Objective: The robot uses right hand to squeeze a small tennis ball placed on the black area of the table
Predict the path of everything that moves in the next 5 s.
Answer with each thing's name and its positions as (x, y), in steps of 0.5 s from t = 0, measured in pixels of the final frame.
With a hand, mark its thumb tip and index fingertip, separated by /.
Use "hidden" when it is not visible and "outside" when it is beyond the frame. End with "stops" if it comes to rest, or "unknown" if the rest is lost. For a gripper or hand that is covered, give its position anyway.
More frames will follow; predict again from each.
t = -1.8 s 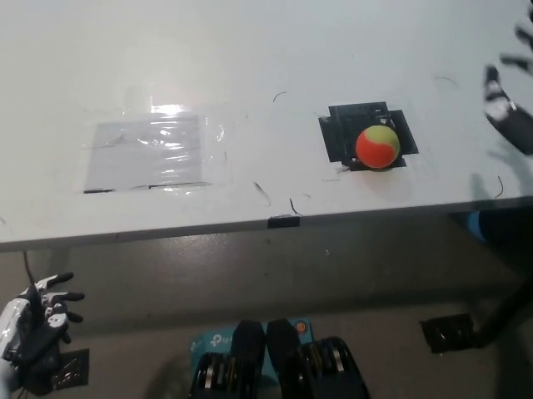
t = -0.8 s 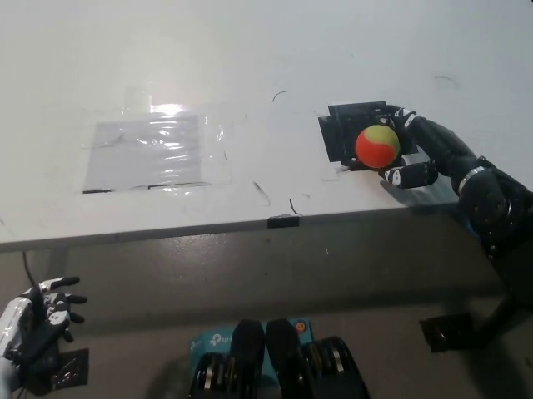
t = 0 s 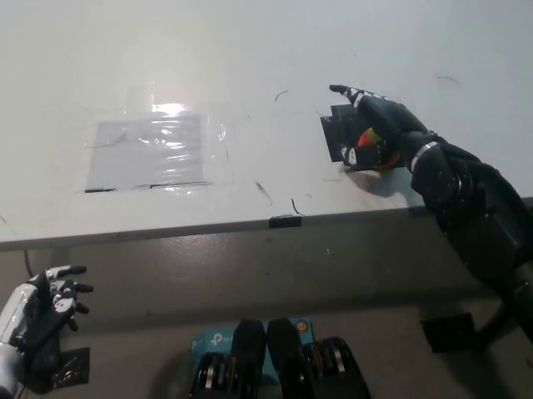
orange and yellow tennis ball: (380, 148) (387, 142) hidden (396, 144) (392, 144) (396, 144) (400, 146) (392, 148) (392, 152) (410, 120) (436, 73)
left robot hand: (70, 288)/(87, 269) (72, 287)/(86, 259) (73, 289)/(88, 262) (72, 296)/(88, 270) (71, 299)/(89, 276) (72, 298)/(89, 275) (72, 296)/(88, 272) (72, 295)/(88, 271) (70, 302)/(86, 276) (71, 306)/(88, 284) (71, 307)/(88, 284)
right robot hand: (343, 150)/(330, 87) (376, 167)/(372, 109) (349, 164)/(337, 107) (355, 166)/(345, 112) (365, 170)/(358, 115) (379, 170)/(369, 118) (396, 169)/(388, 123) (394, 170)/(378, 123) (392, 174)/(379, 123) (403, 145)/(412, 89) (418, 91)/(450, 41)

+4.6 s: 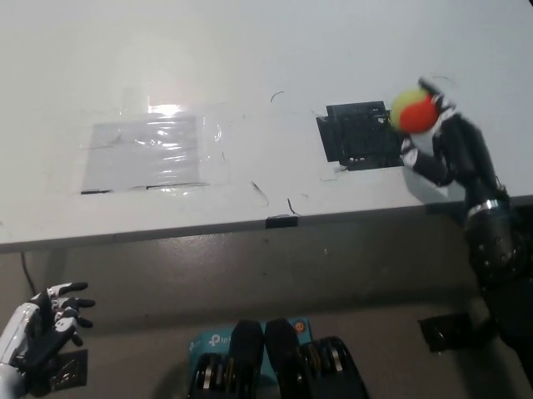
orange and yellow tennis ball: (415, 111) (441, 64) (452, 90) (460, 112) (445, 114) (412, 133) (397, 147) (396, 144) (384, 140) (374, 137) (397, 152)
left robot hand: (72, 307)/(88, 285) (71, 307)/(87, 284) (69, 306)/(86, 284) (67, 305)/(84, 283) (67, 306)/(84, 283) (67, 307)/(84, 282) (67, 305)/(85, 280) (68, 303)/(84, 278) (67, 309)/(83, 282) (64, 317)/(81, 289) (64, 317)/(82, 293)
right robot hand: (406, 138)/(420, 81) (421, 79)/(458, 32) (431, 103)/(470, 60) (440, 122)/(479, 84) (427, 128)/(461, 84) (403, 153)/(415, 102) (396, 169)/(385, 120) (399, 166)/(382, 117) (390, 165)/(376, 111) (382, 166)/(371, 107) (408, 200)/(384, 124)

